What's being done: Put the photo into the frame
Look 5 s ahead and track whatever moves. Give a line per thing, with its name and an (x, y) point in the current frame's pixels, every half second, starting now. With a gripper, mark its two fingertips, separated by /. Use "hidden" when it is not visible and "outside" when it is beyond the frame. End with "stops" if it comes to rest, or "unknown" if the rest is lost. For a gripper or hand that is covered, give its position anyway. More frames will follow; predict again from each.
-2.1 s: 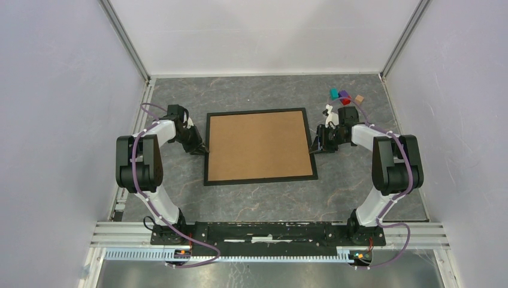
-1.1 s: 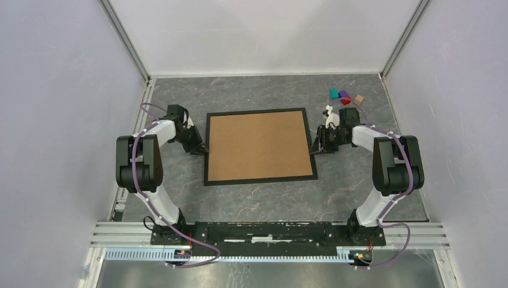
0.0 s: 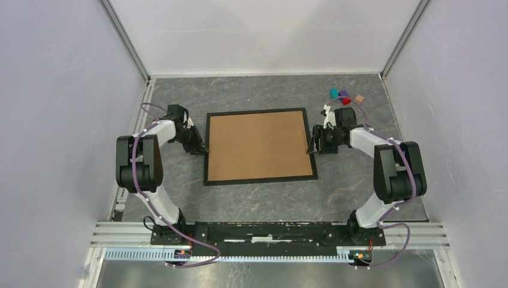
black picture frame with brown backing: (259, 146) (259, 146) (259, 146) (259, 146) (259, 146) (259, 146) (258, 149) (259, 156) stops
robot's left gripper: (206, 153)/(208, 152) (206, 153)/(208, 152) (206, 153)/(208, 152) (206, 153)/(208, 152) (206, 153)/(208, 152) (206, 153)/(208, 152) (205, 154)/(208, 153) (199, 162)/(207, 158) (201, 154)/(210, 150) (204, 155)/(209, 152) (205, 155)/(209, 152)
robot's right gripper: (307, 151)/(318, 152) (312, 153)/(318, 154) (310, 152)/(316, 153) (310, 153)/(315, 153) (308, 154)/(313, 154) (308, 134)/(319, 134) (301, 154)/(310, 154) (311, 146)/(320, 148) (311, 143)/(317, 144) (311, 139)/(315, 140) (309, 138)/(313, 139)

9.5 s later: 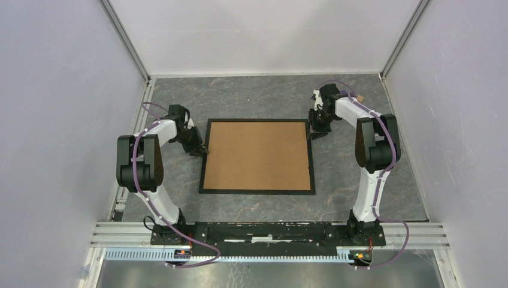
robot's left gripper: (205, 155)/(209, 153) (206, 155)/(209, 153) (205, 154)/(209, 152) (221, 171)/(238, 162) (238, 200)/(249, 187) (201, 176)/(214, 164) (209, 167)/(222, 157) (211, 157)/(226, 149) (217, 176)/(223, 173) stops
robot's right gripper: (308, 139)/(312, 140) (306, 140)/(315, 138) (297, 138)/(310, 136) (306, 149)/(315, 149) (306, 166)/(308, 166) (288, 160)/(306, 154) (284, 143)/(297, 140) (297, 161)/(309, 160) (310, 169)/(313, 169) (307, 169)/(311, 169) (306, 169)/(308, 169)

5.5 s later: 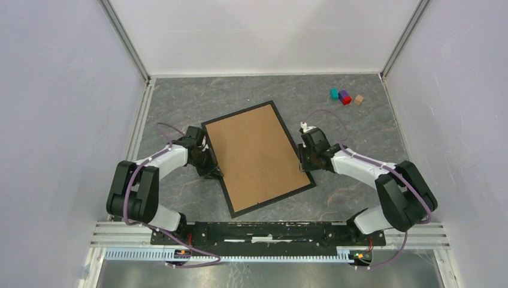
robot's left gripper: (220, 178)/(224, 175) (221, 176)/(224, 174) (221, 176)/(224, 174) (220, 176)/(225, 173) (220, 176)/(225, 173) (220, 176)/(225, 173) (220, 176)/(226, 172) (214, 164)/(223, 159) stops
robot's right gripper: (300, 171)/(306, 170) (295, 132)/(301, 131) (291, 133)/(293, 133) (294, 138)/(295, 138) (293, 138)/(294, 138) (291, 140)/(293, 140) (279, 142)/(291, 137) (289, 167)/(299, 166) (299, 120)/(301, 121) (299, 132)/(301, 133) (299, 133)/(301, 133)

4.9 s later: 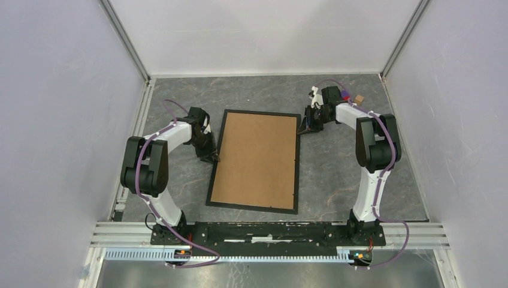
robot's left gripper: (215, 162)/(220, 160) (215, 162)/(220, 160) (215, 163)/(221, 161) (213, 174)/(232, 167) (237, 213)/(255, 199) (244, 213)/(259, 198) (226, 198)/(243, 184) (198, 161)/(217, 154) stops
robot's right gripper: (299, 133)/(301, 133) (298, 133)/(300, 134) (286, 126)/(294, 127) (288, 131)/(302, 127) (269, 101)/(280, 94) (268, 111)/(277, 106) (289, 122)/(300, 119) (298, 165)/(309, 163) (306, 171)/(312, 171) (311, 168)/(316, 168) (310, 169)/(314, 169)

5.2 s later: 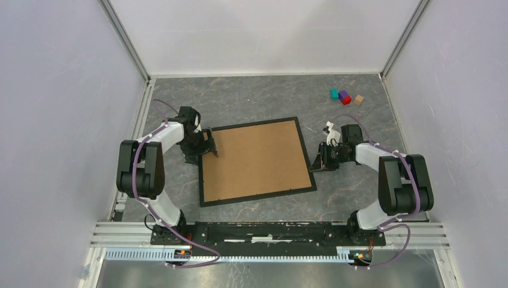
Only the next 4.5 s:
robot's right gripper: (310, 169)/(313, 169) (308, 170)/(311, 170) (301, 167)/(315, 164) (304, 132)/(309, 132) (305, 132)/(307, 132) (303, 135)/(306, 135) (302, 135)/(304, 136) (299, 138)/(301, 138) (297, 138)/(303, 137) (287, 146)/(300, 144)

